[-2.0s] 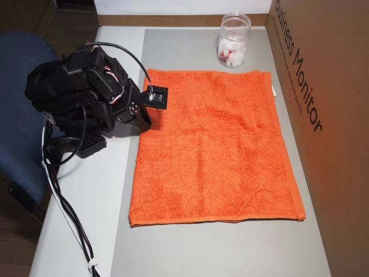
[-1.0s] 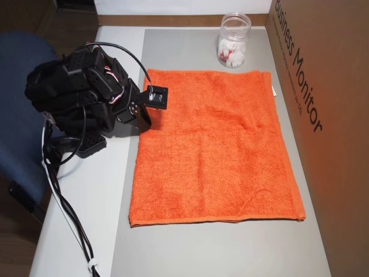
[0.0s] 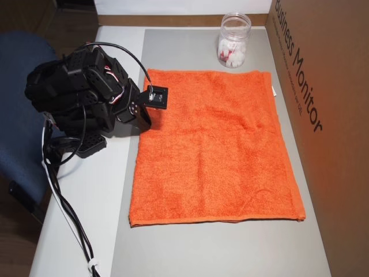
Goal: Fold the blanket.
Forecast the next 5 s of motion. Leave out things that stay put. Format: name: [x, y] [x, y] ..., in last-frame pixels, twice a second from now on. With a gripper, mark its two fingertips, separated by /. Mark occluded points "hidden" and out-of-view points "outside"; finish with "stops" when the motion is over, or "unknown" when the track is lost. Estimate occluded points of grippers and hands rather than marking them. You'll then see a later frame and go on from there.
black robot gripper: [149, 129]/[148, 126] [149, 128]/[148, 125] [155, 110]/[155, 107] [150, 92]/[150, 89] [145, 74]/[146, 70] [143, 53]/[144, 50] [145, 33]/[143, 29] [145, 33]/[133, 23] [150, 44]/[131, 33] [149, 50]/[128, 41] [151, 55]/[130, 47]

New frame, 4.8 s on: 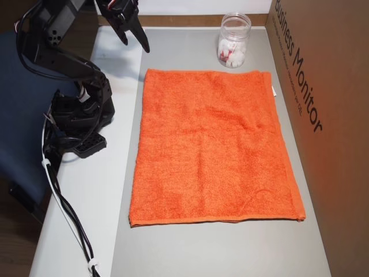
orange towel: [211, 149] [211, 149] [211, 149] [211, 149] [211, 149] [211, 149] [211, 149] [210, 148] [204, 144] [203, 143] [200, 138]
black robot gripper: [148, 53]/[127, 45] [155, 58]/[134, 50] [157, 73]/[138, 65] [159, 78]/[139, 71] [160, 81]/[141, 74] [159, 83]/[143, 77] [158, 84]/[145, 77] [156, 82]/[147, 76] [150, 80]/[147, 76] [150, 73]/[147, 69] [149, 60]/[147, 56]

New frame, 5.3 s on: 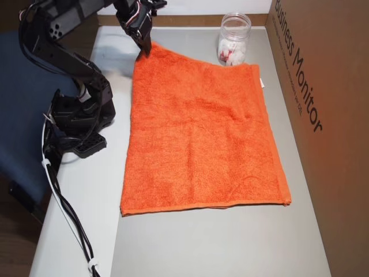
orange towel: [198, 136] [198, 135] [200, 134] [203, 133] [207, 137] [211, 142] [216, 148] [220, 152] [223, 156] stops
black robot gripper: [148, 55]/[146, 50] [154, 51]/[152, 45] [169, 43]/[167, 37] [185, 38]/[184, 32] [201, 45]/[201, 38] [217, 58]/[217, 51] [233, 71]/[233, 64] [250, 89]/[251, 81] [266, 114]/[267, 105] [273, 136]/[274, 127] [273, 158]/[274, 149]

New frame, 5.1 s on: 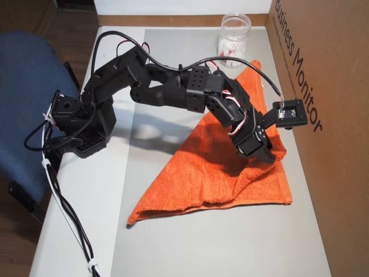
black robot gripper: [273, 162]/[274, 153] [272, 172]/[272, 160] [274, 185]/[271, 162] [268, 175]/[265, 152] [257, 166]/[256, 142] [232, 165]/[240, 140] [190, 160]/[210, 138] [149, 159]/[171, 140] [131, 174]/[151, 161] [128, 195]/[146, 188] [130, 201]/[147, 196]

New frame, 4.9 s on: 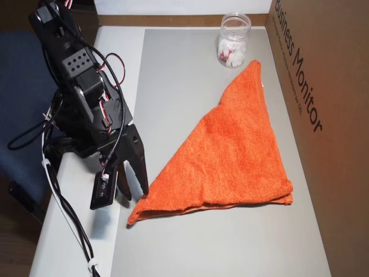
orange towel: [225, 158] [225, 158] [225, 159] [218, 162] [208, 166] [200, 171] [194, 175] [199, 167] [205, 158] [209, 149] [213, 140]
black robot gripper: [130, 200]/[146, 194] [132, 206]/[149, 202] [135, 213]/[151, 210] [125, 212]/[141, 211] [113, 209]/[128, 210] [101, 203]/[117, 206] [98, 181]/[115, 183] [119, 144]/[135, 139] [150, 107]/[160, 93] [194, 78]/[193, 58] [222, 57]/[220, 44]

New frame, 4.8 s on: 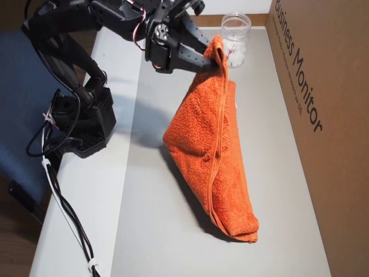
orange towel: [211, 144] [215, 134] [215, 132] [212, 145] [211, 151] [213, 148] [214, 147] [214, 146] [215, 143] [217, 140] [217, 137]
black robot gripper: [218, 67]/[217, 52] [228, 42]/[225, 32] [232, 37]/[228, 29] [227, 60]/[226, 53] [227, 74]/[226, 66] [229, 76]/[229, 68] [227, 82]/[227, 74] [226, 87]/[227, 79] [229, 85]/[229, 77] [234, 79]/[230, 73] [237, 74]/[231, 69]

